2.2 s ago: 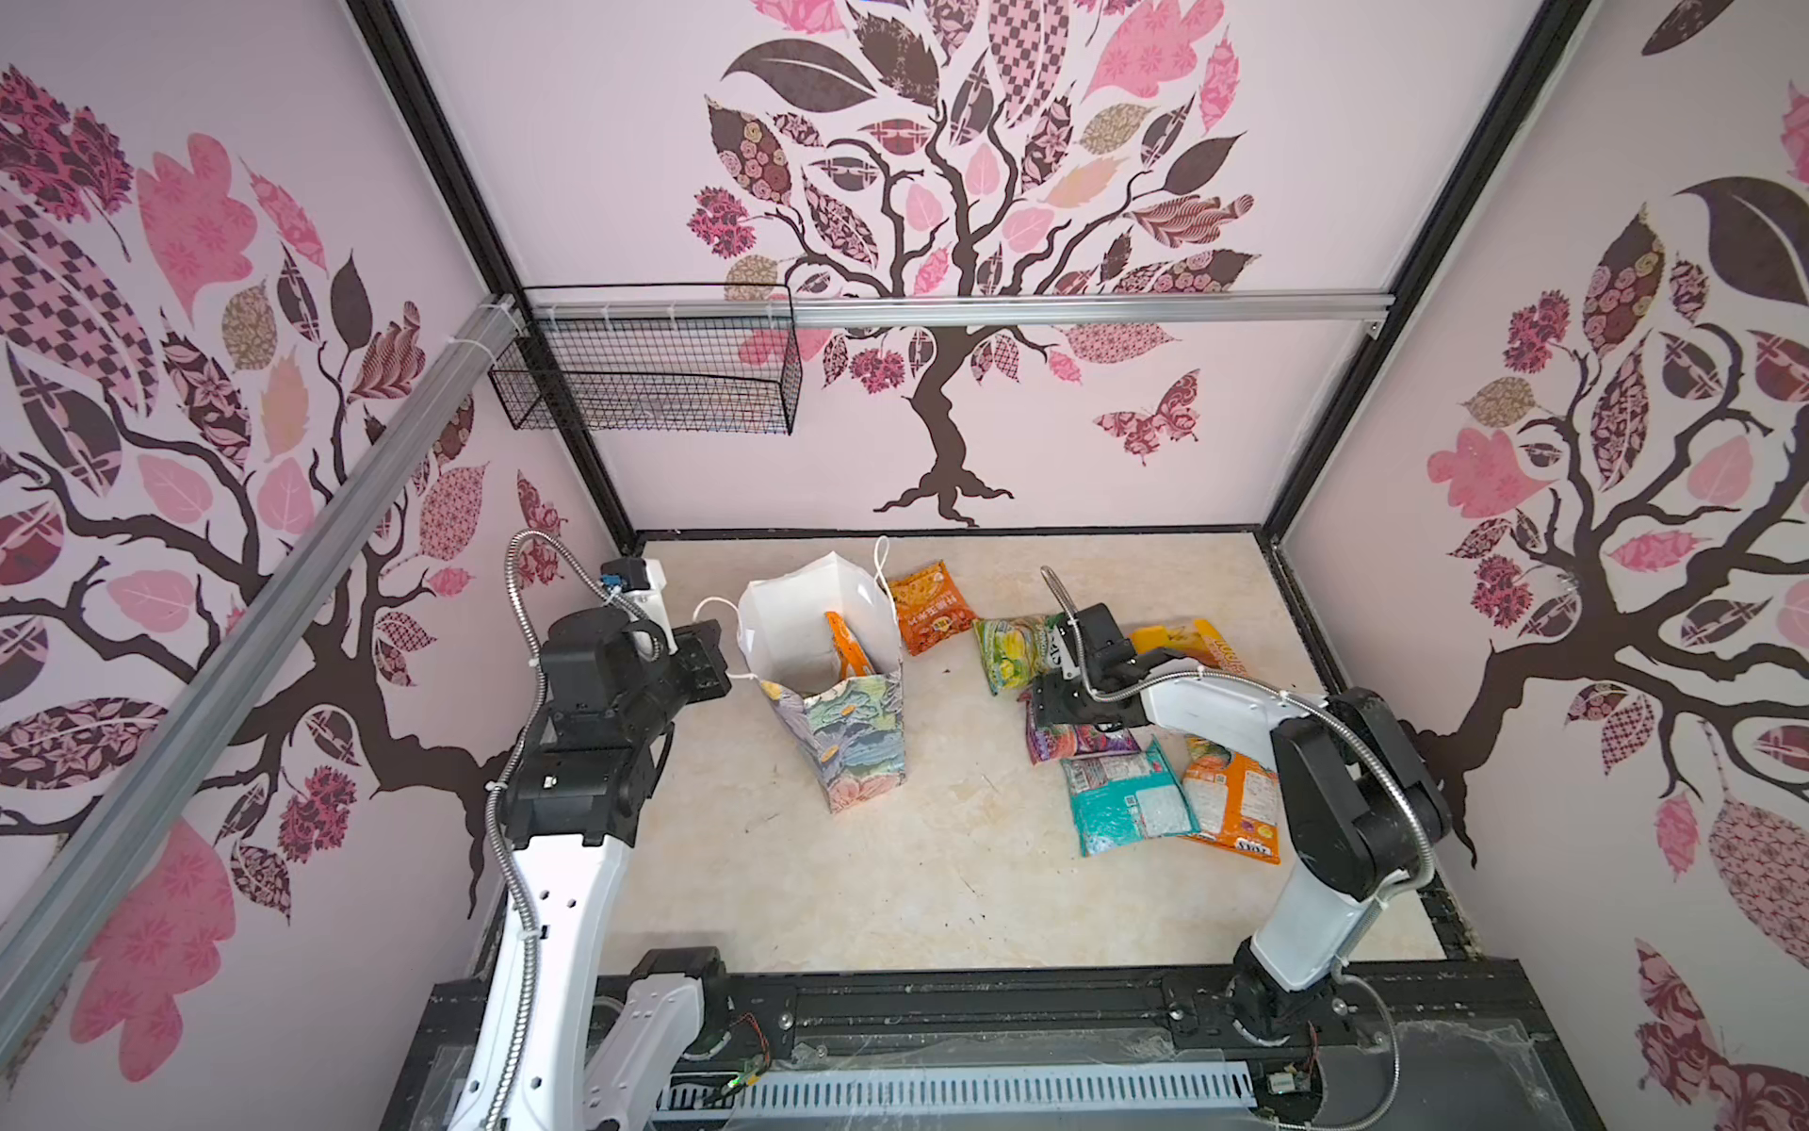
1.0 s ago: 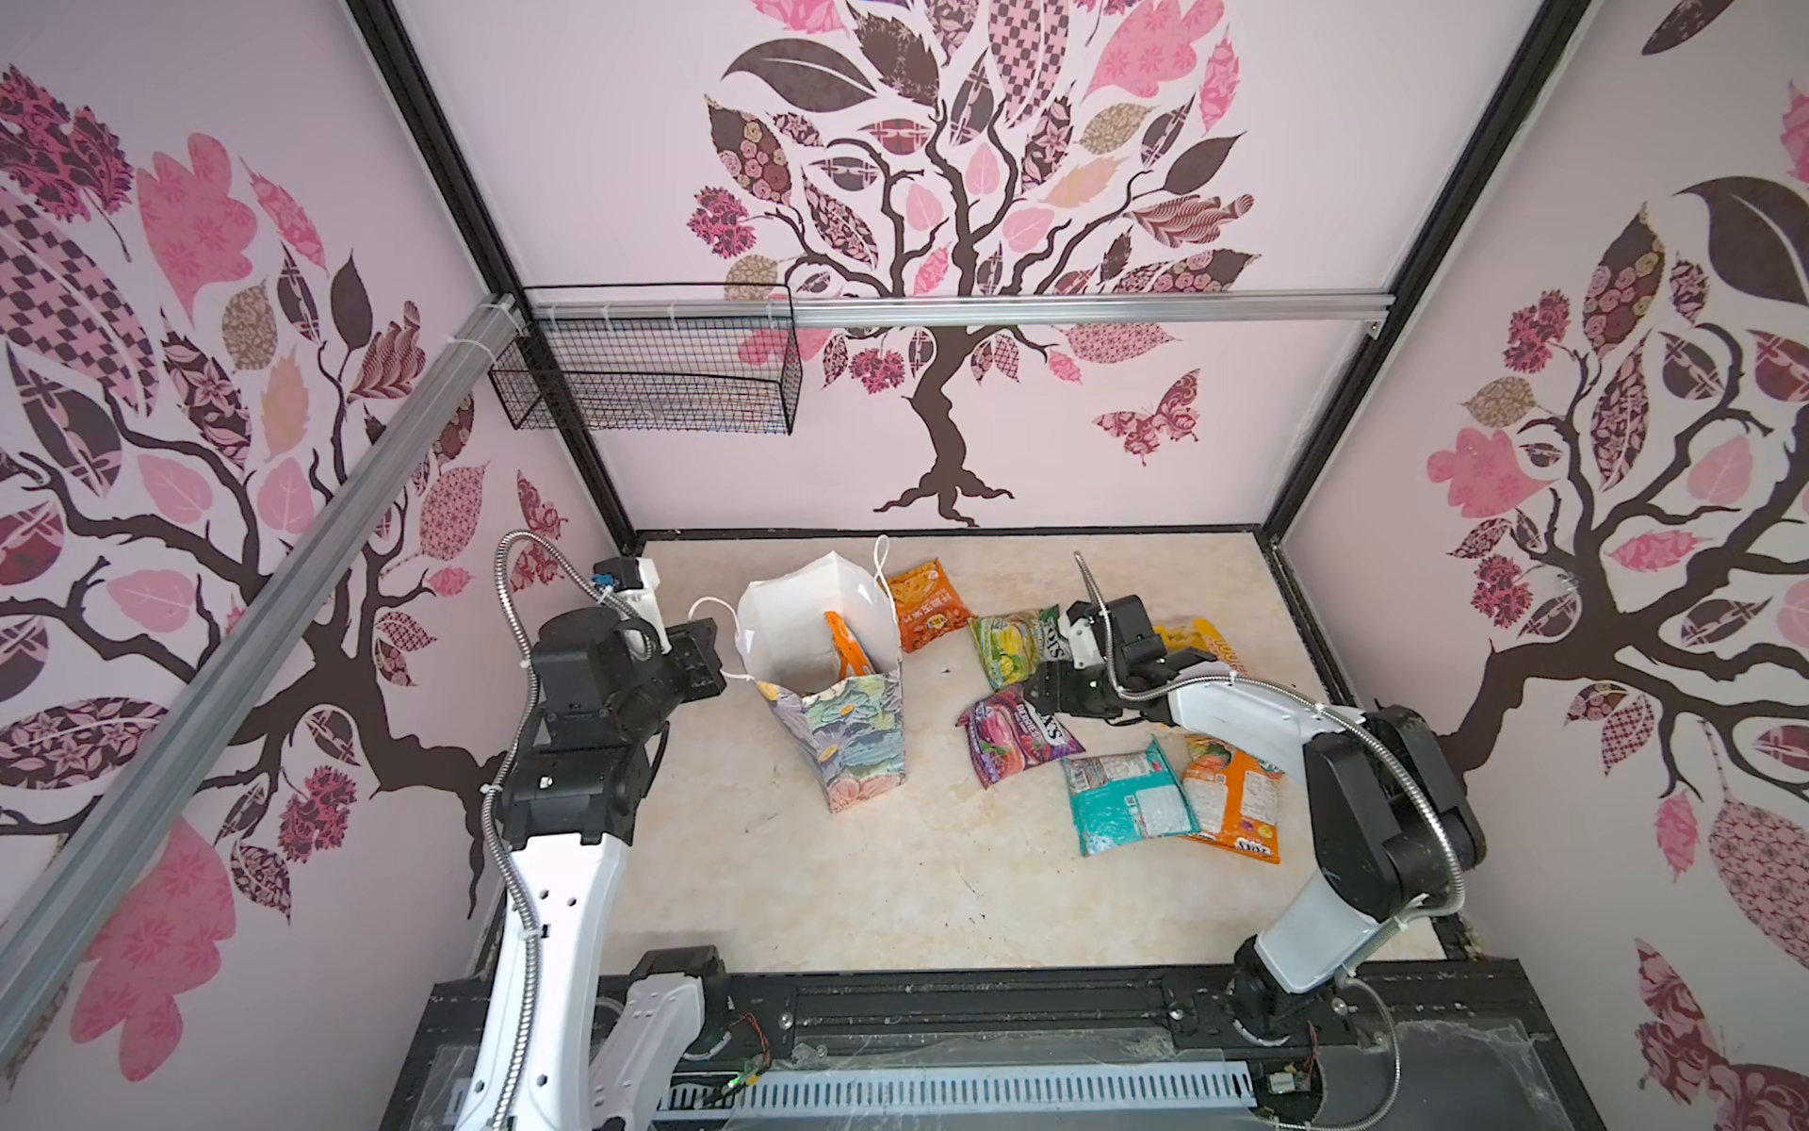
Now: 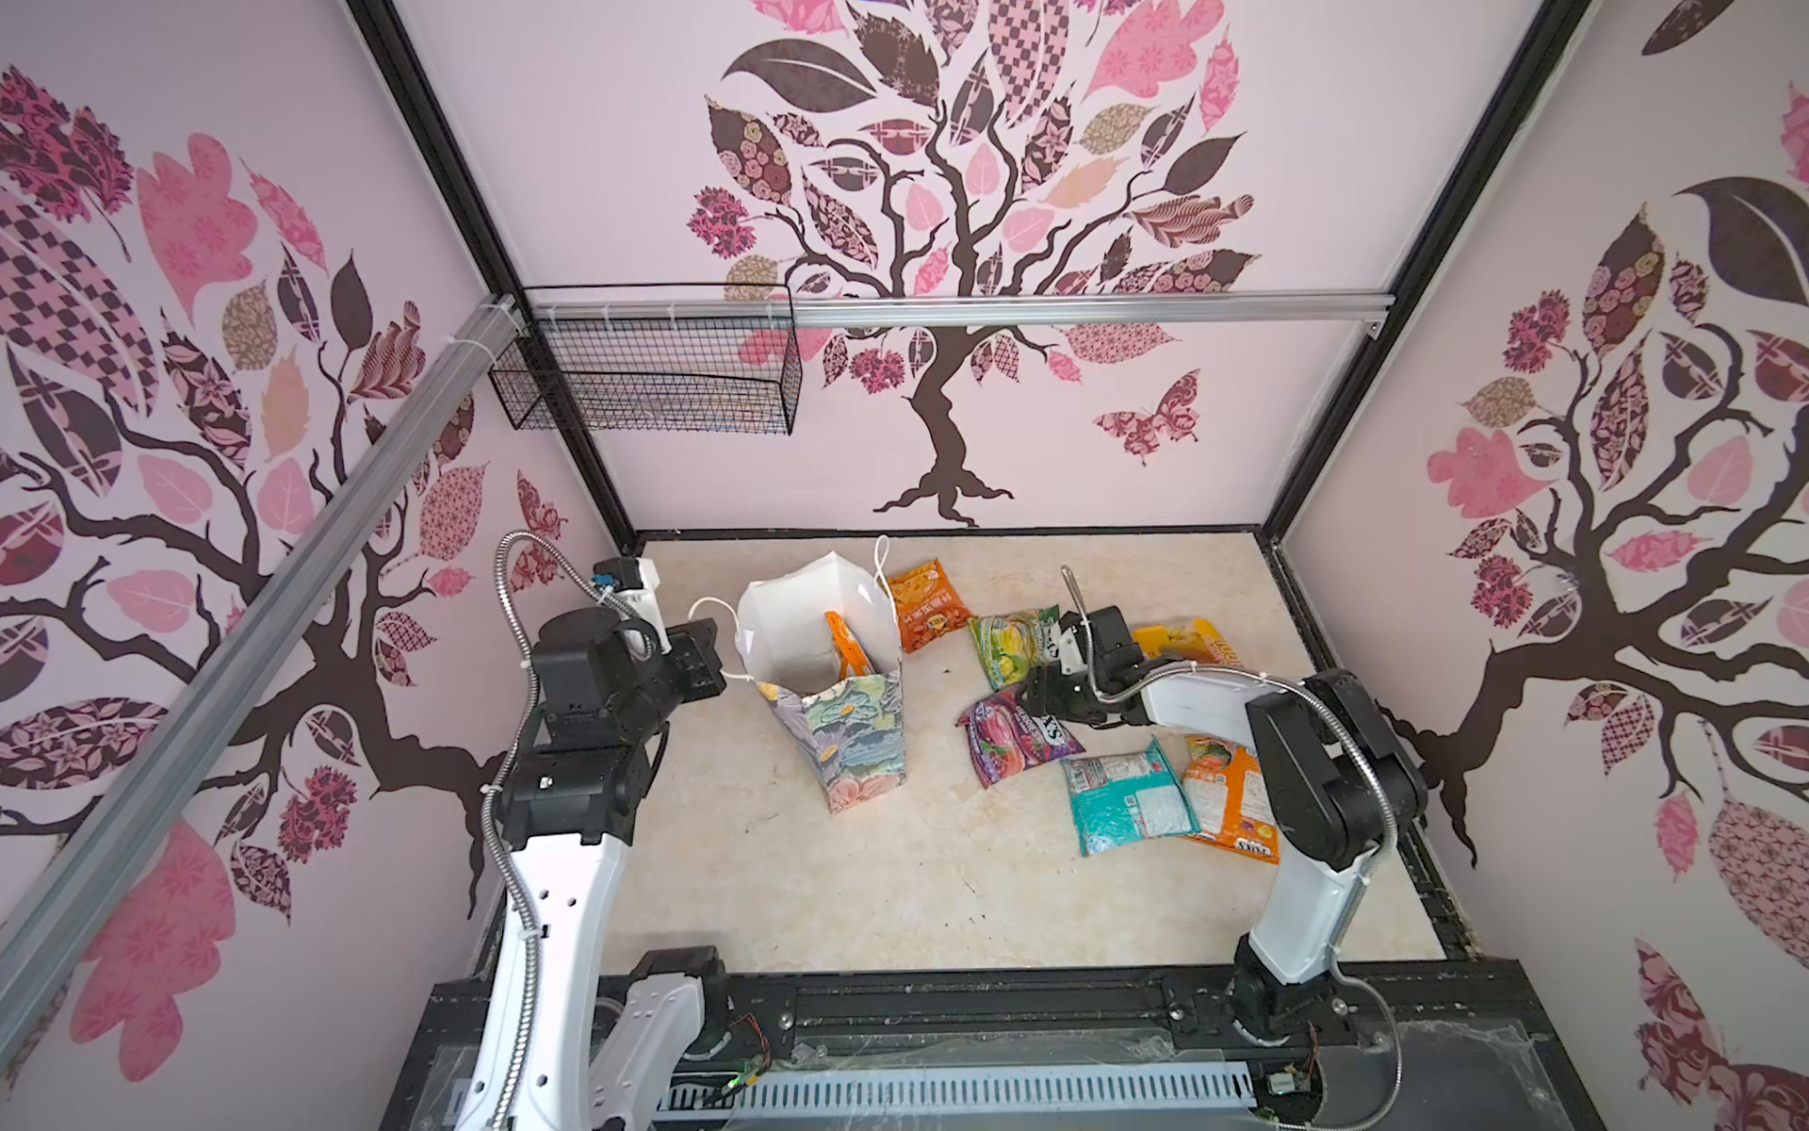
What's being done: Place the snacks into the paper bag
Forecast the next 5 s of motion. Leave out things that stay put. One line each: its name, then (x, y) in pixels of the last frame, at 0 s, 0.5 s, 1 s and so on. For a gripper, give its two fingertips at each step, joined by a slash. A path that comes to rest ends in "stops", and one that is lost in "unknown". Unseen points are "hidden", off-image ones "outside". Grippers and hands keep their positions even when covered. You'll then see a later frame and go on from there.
purple snack packet: (1018, 732) (1018, 732) (1018, 732) (1018, 732) (1015, 735) (1015, 729) (1031, 678) (1037, 667) (1008, 640) (974, 607) (916, 579)
right gripper: (1018, 690)/(1032, 710) (1019, 691)/(1031, 708) (1021, 692)/(1030, 706) (1023, 693)/(1029, 704) (1020, 693)/(1026, 701) (1015, 681)/(1020, 690) (1031, 641)/(1034, 650) (1037, 638)/(1040, 646) (1013, 614)/(1015, 623) (983, 582)/(985, 590) (932, 544)/(935, 552)

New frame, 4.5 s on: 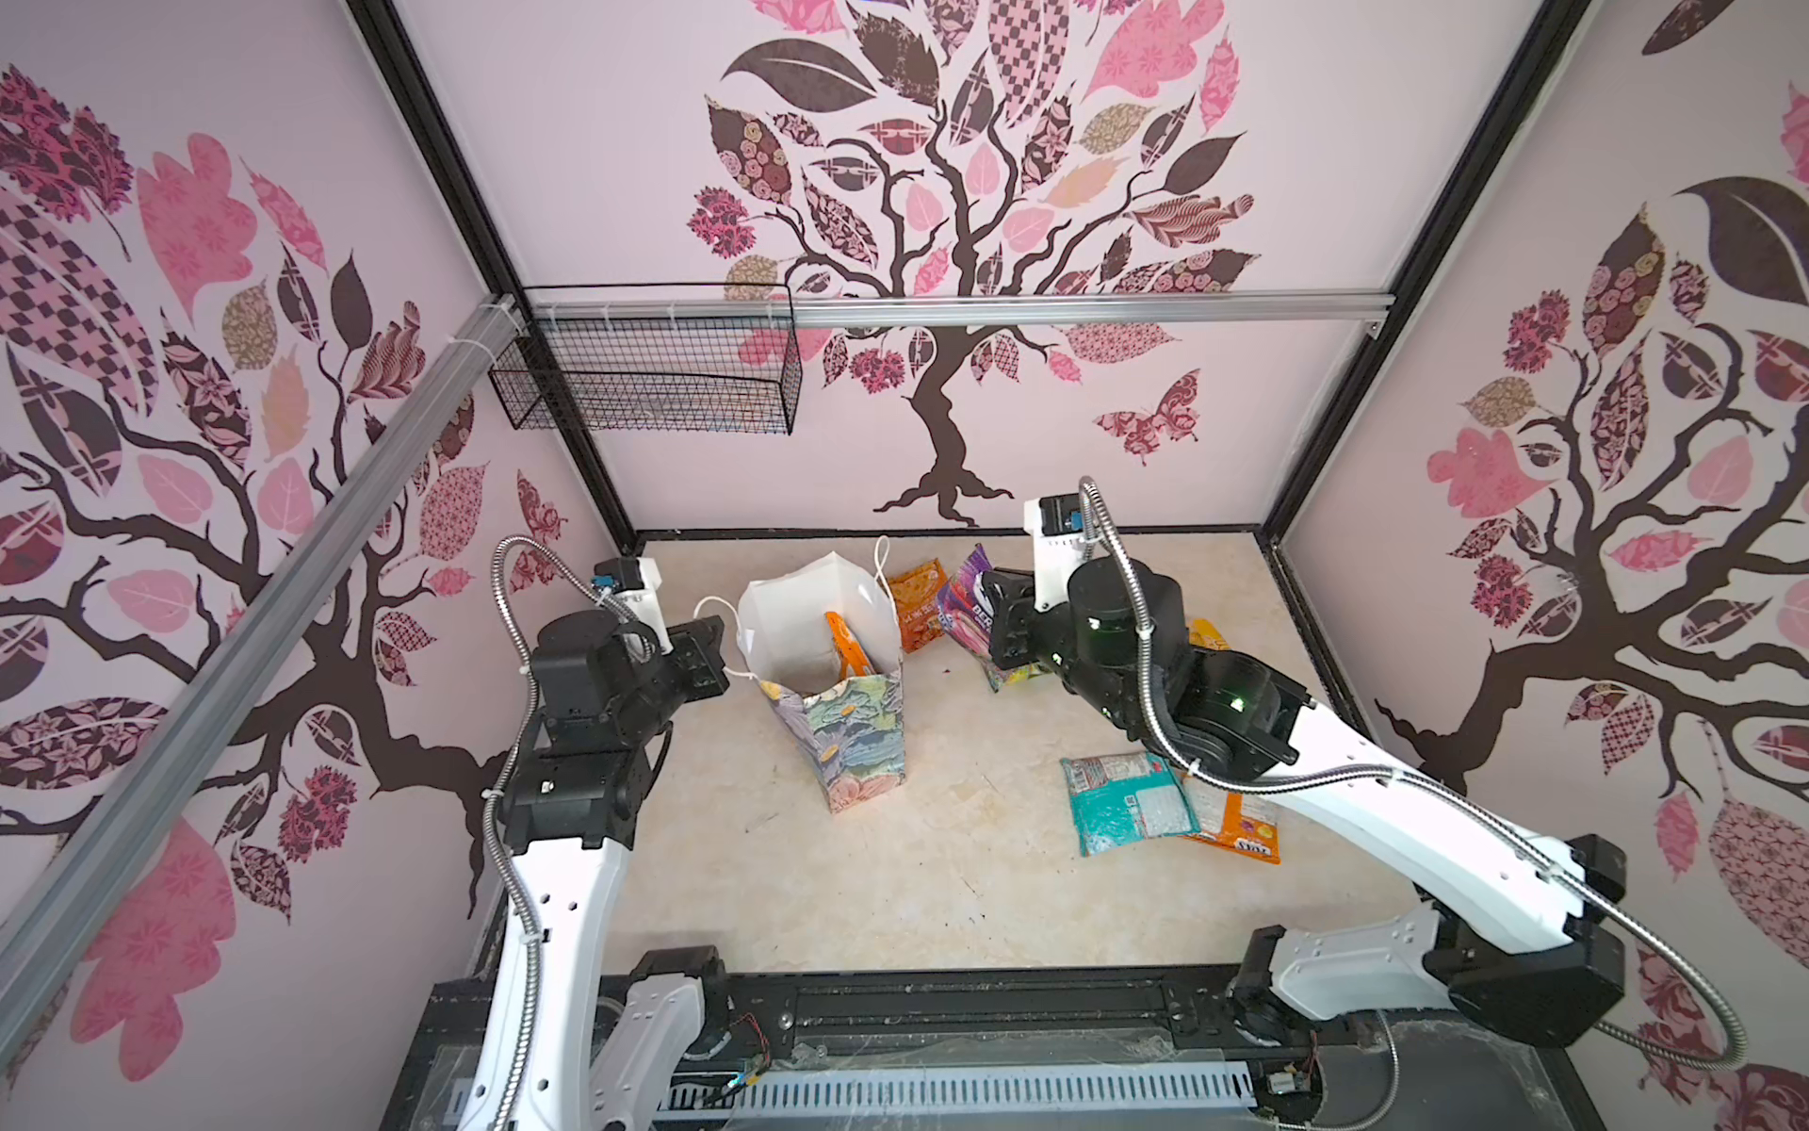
purple snack packet: (972, 605) (912, 577) (844, 563) (802, 583) (800, 616) hidden hidden hidden hidden hidden hidden
right gripper: (981, 580)/(984, 588) (928, 541)/(931, 550) (861, 527)/(864, 536) (811, 555)/(815, 564) (788, 597)/(793, 606) (777, 624)/(783, 633) (778, 632)/(783, 640) (779, 637)/(785, 646) (780, 642)/(786, 650) stops

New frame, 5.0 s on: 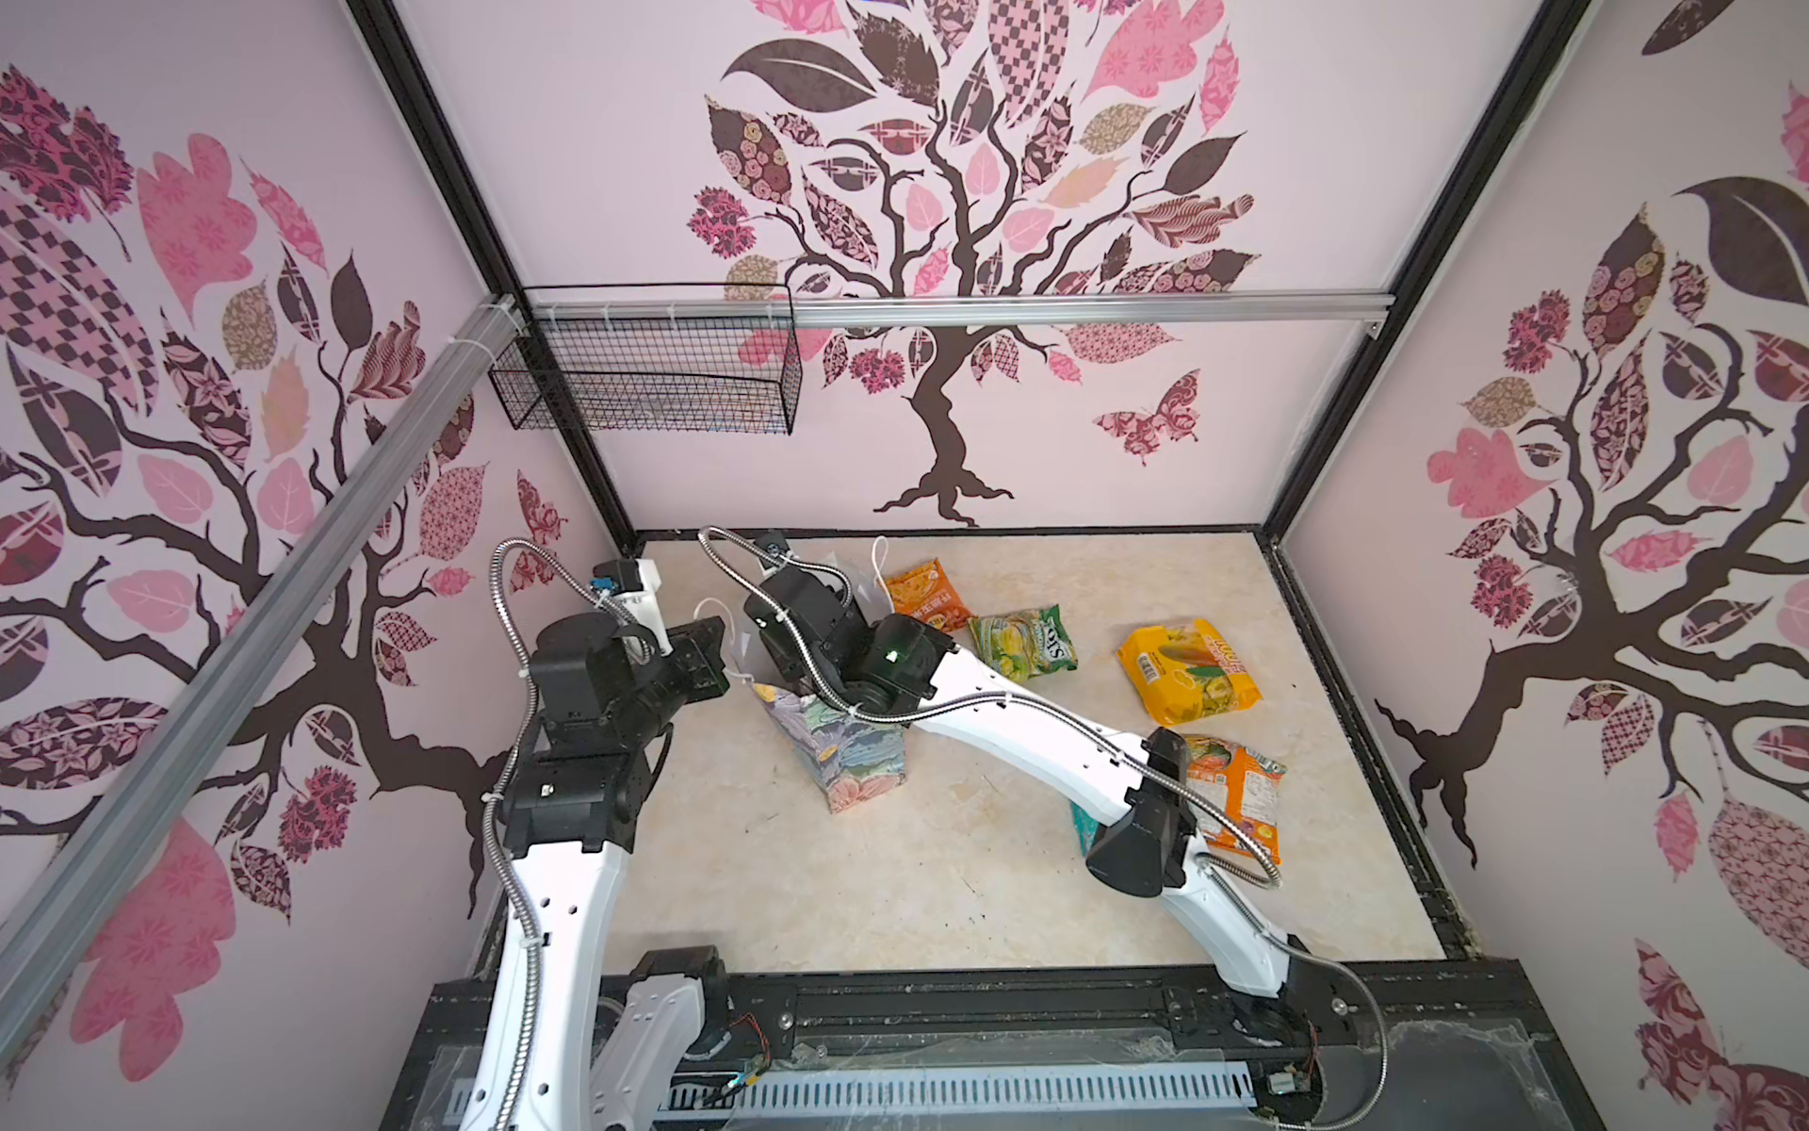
teal snack packet: (1125, 797) (1125, 797) (1125, 797) (1125, 797) (1125, 797) (1124, 797) (1078, 801) (1010, 812) stops
right gripper: (769, 647)/(794, 642) (757, 654)/(786, 648) (891, 678)/(924, 674) (1049, 758)/(1079, 757) (1093, 783)/(1118, 789) (1084, 793)/(1106, 802) (1040, 809)/(1059, 823) (1008, 821)/(1026, 844) (1042, 816)/(1057, 845) (1049, 834)/(1064, 865) (1041, 833)/(1056, 859)

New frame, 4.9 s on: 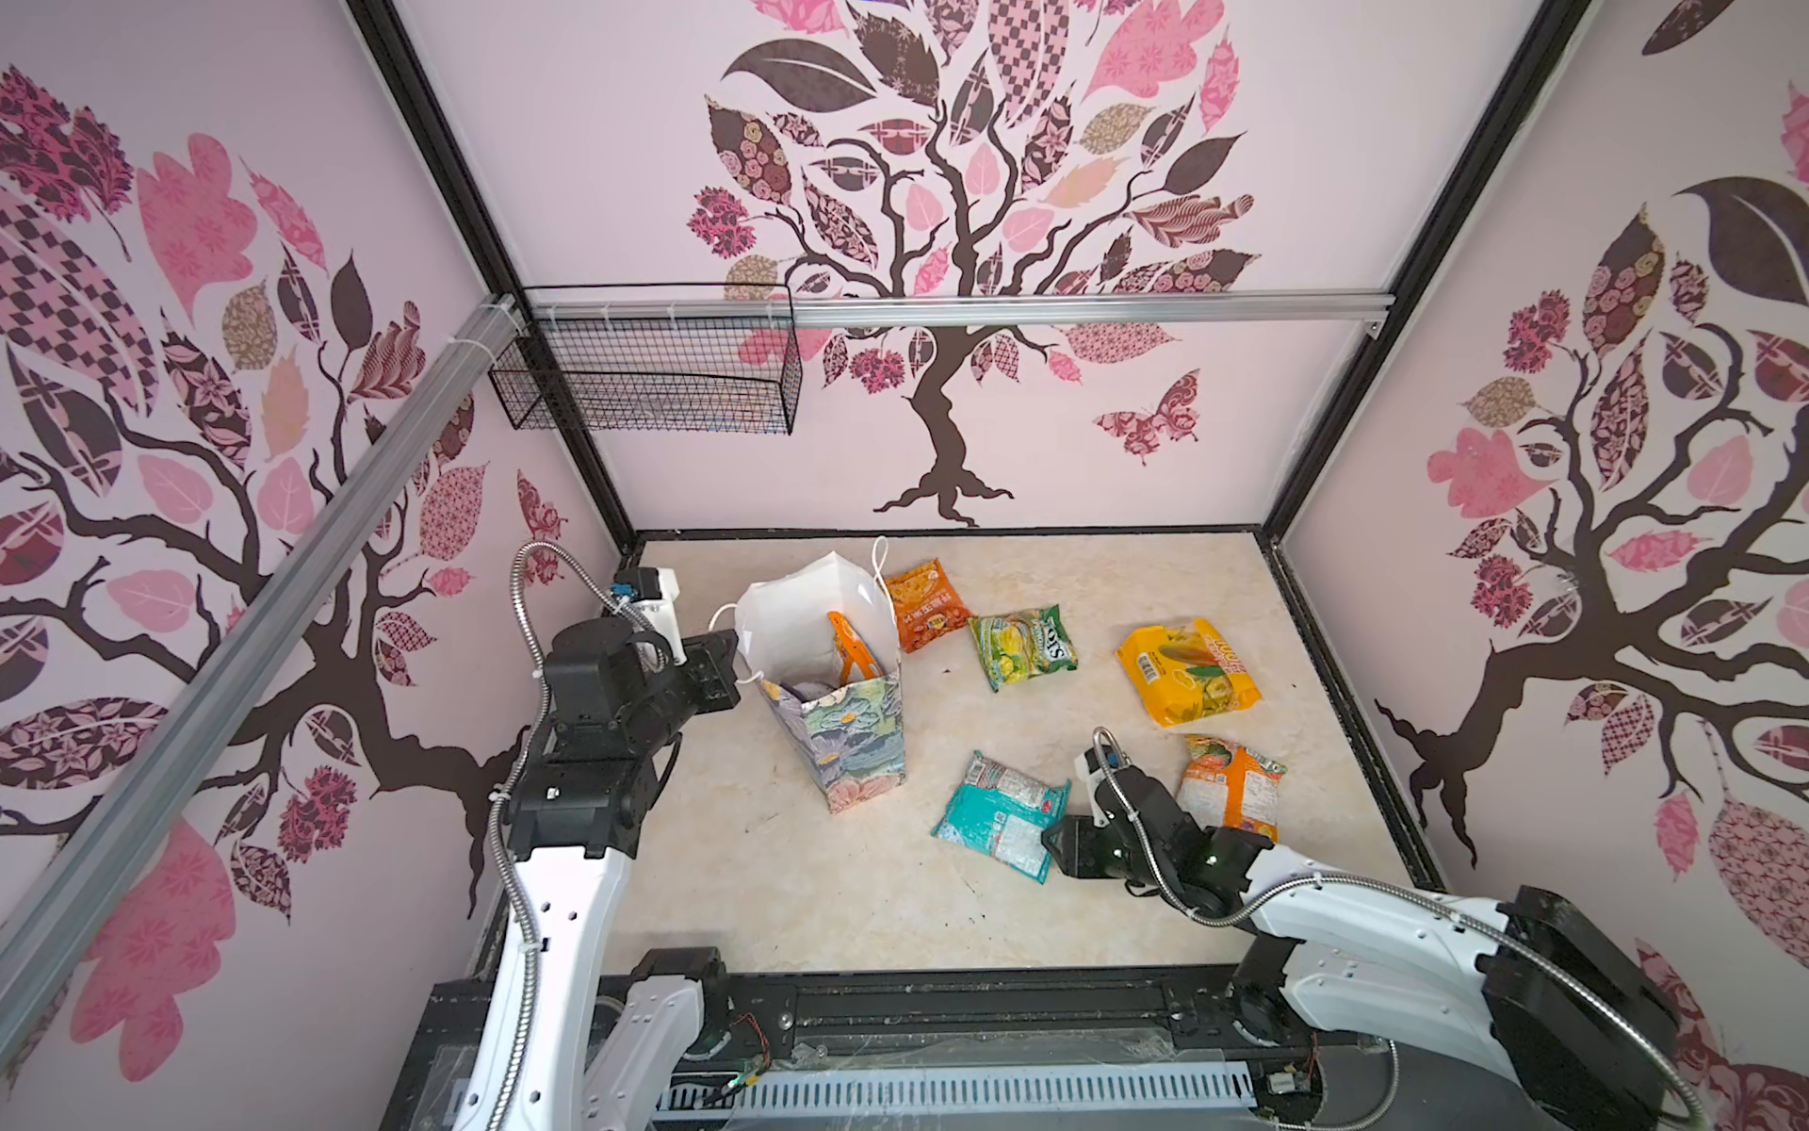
teal snack packet: (1001, 814) (995, 813) (993, 806) (996, 793) (987, 779) (952, 727) (932, 680) (889, 642) (824, 608) stops
right gripper: (1040, 834)/(1057, 862) (1042, 831)/(1052, 846) (1034, 819)/(1039, 827) (1012, 794)/(1016, 803) (990, 768)/(993, 777) (967, 713)/(970, 721) (934, 655)/(937, 664) (880, 611)/(882, 619) (823, 572)/(826, 580) (797, 561)/(800, 570) (790, 567)/(793, 576)

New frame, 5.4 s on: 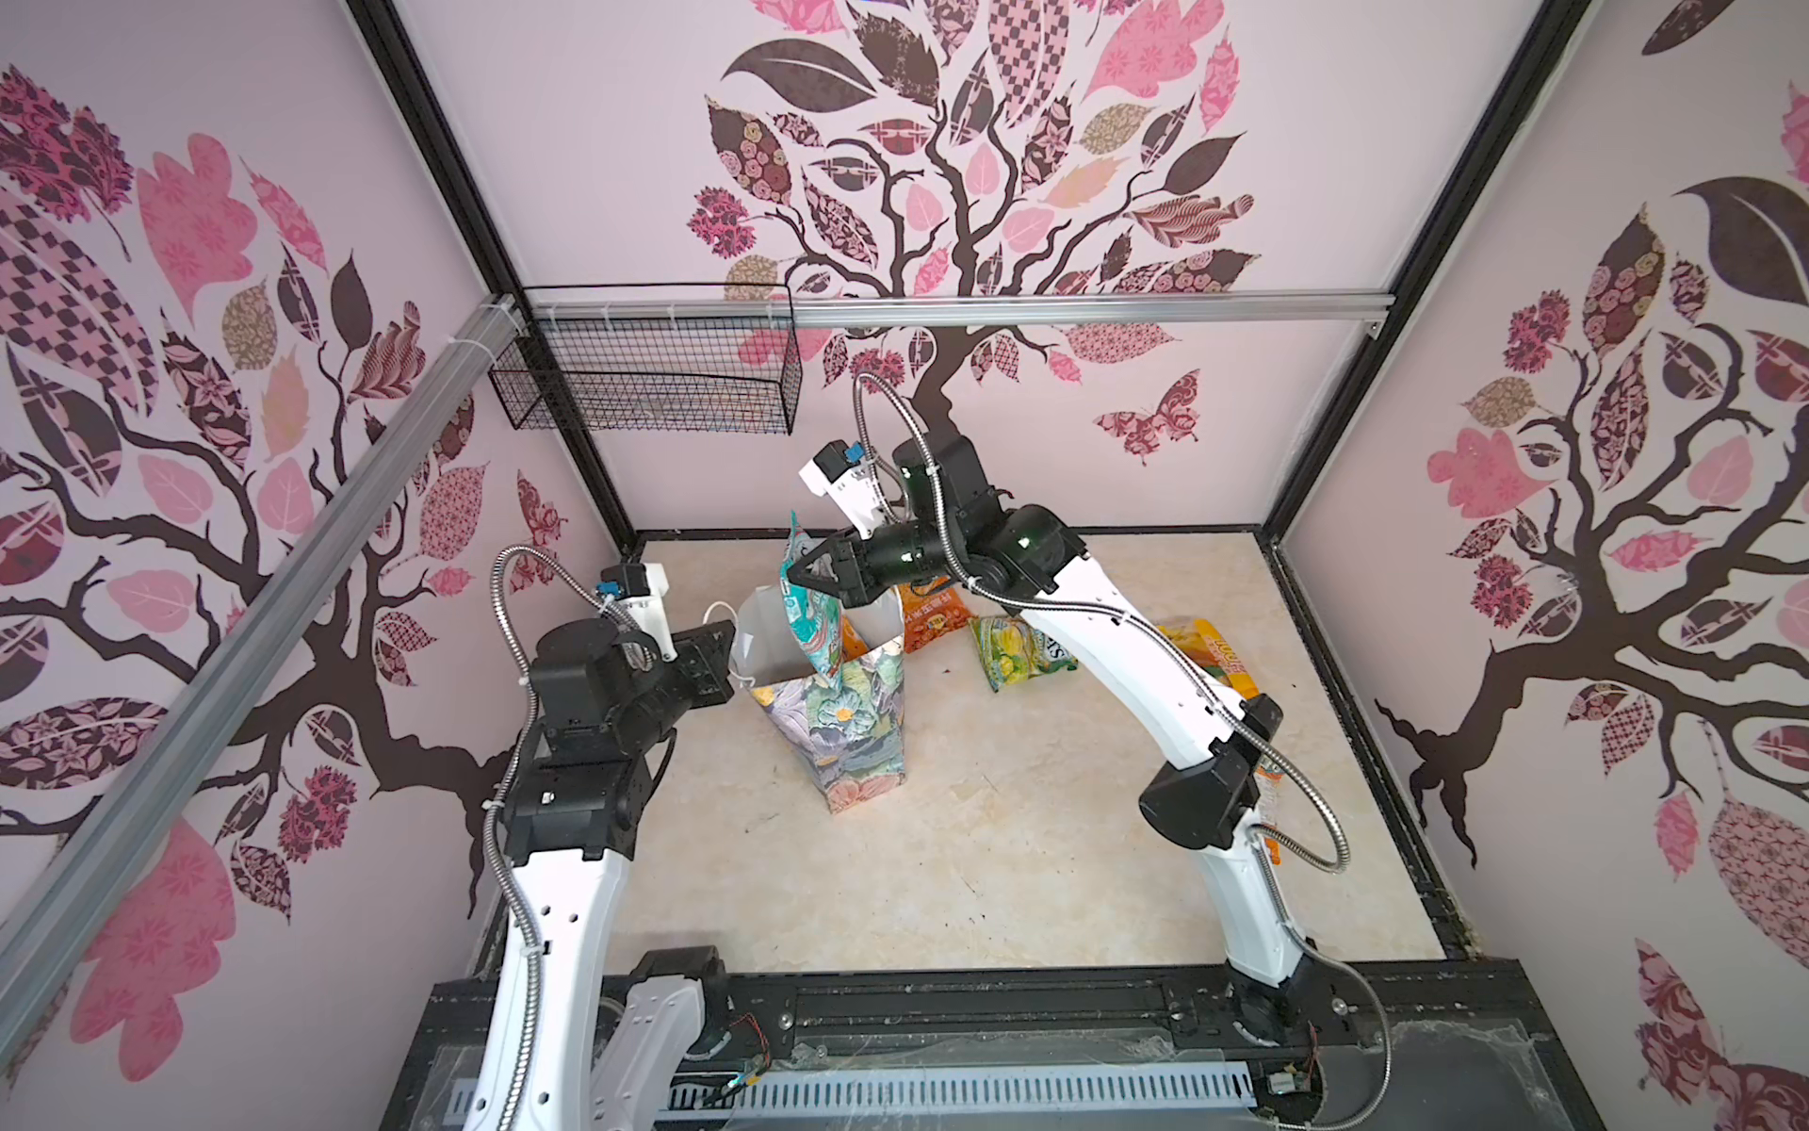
teal snack packet: (811, 599) (801, 593) (794, 605) (790, 626) (786, 647) (800, 664) (826, 673) stops
right gripper: (786, 571)/(789, 580) (777, 558)/(780, 567) (775, 570)/(778, 579) (776, 595)/(779, 603) (777, 619)/(780, 627) (776, 627)/(785, 637) (773, 626)/(793, 638) (791, 614)/(819, 635) (859, 598)/(887, 630) (971, 612)/(990, 645) (1031, 626)/(1047, 655)

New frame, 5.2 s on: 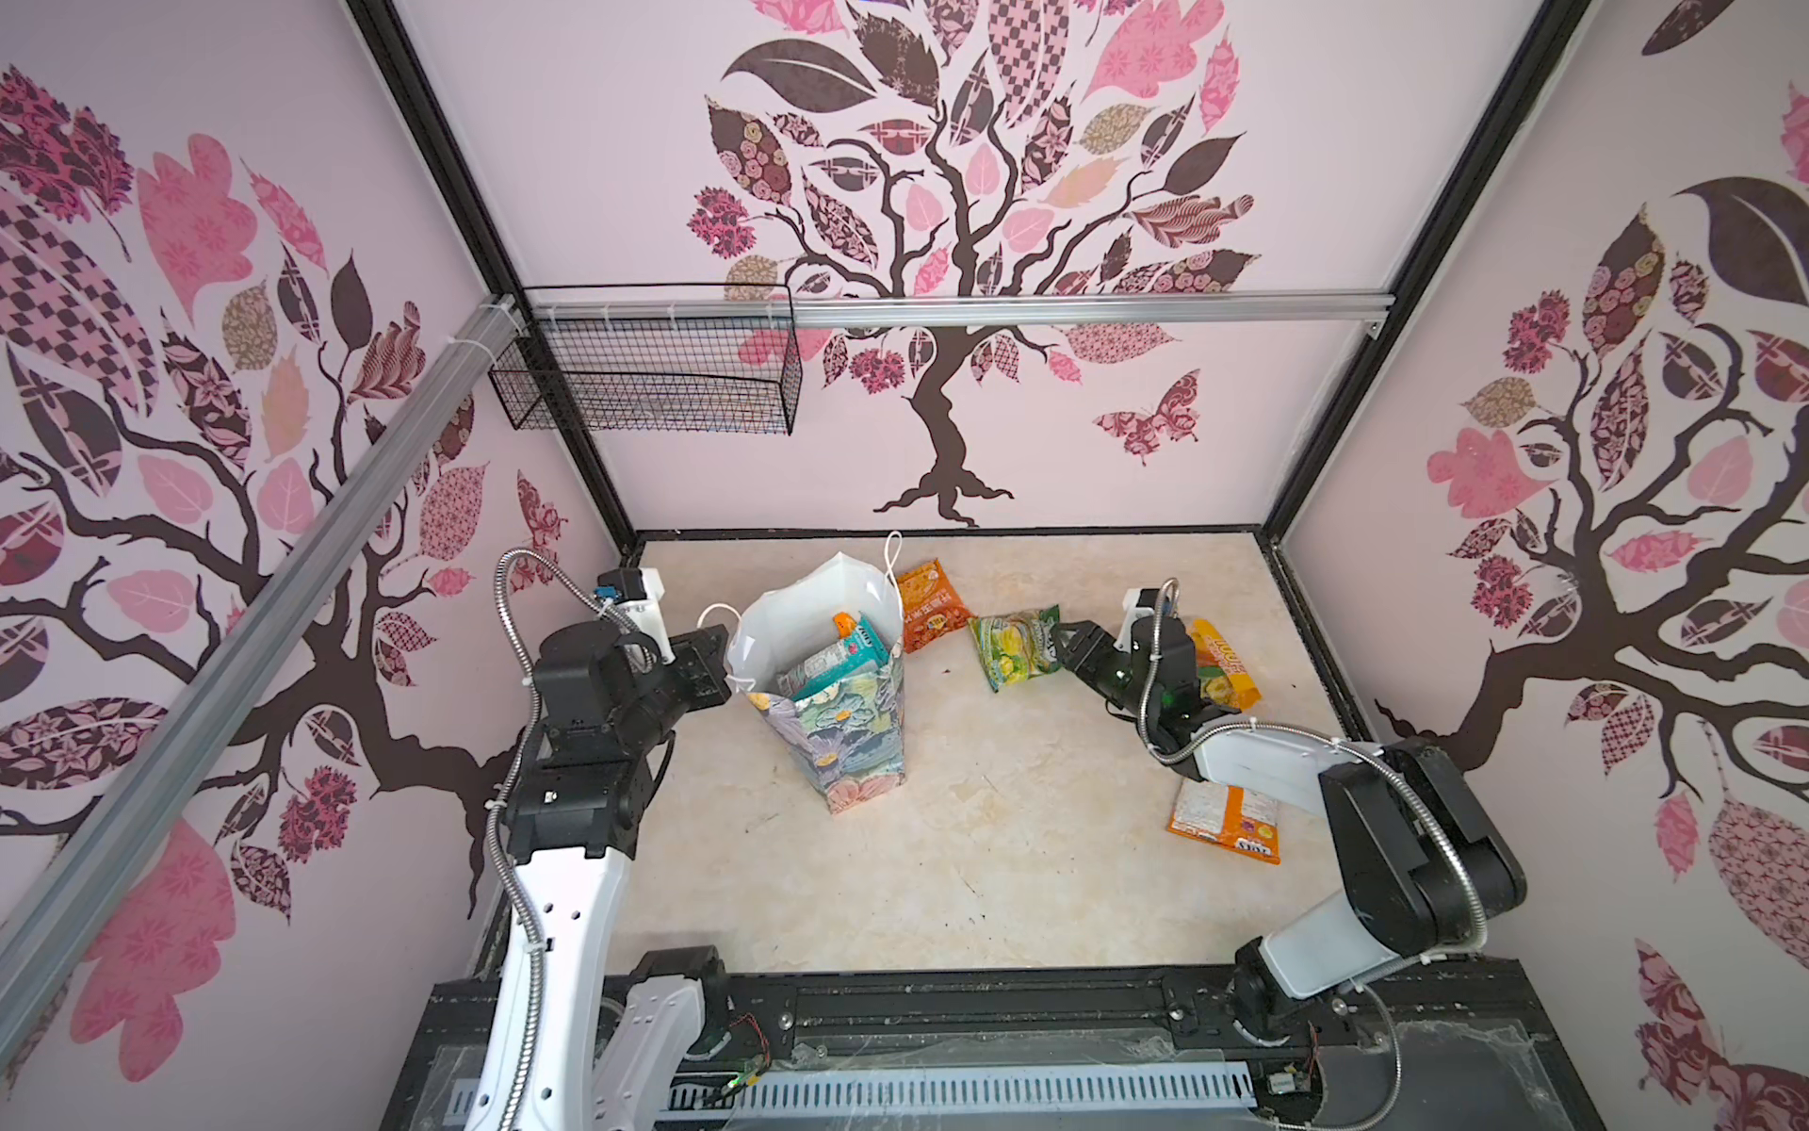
right gripper: (1052, 631)/(1066, 659) (1066, 636)/(1074, 664) (1054, 656)/(1066, 681) (1051, 652)/(1063, 674) (1049, 647)/(1060, 667) (1057, 654)/(1062, 665) (1060, 654)/(1063, 663) (1054, 646)/(1057, 655) (1038, 629)/(1041, 637) (1029, 615)/(1032, 623) (1020, 608)/(1023, 616)

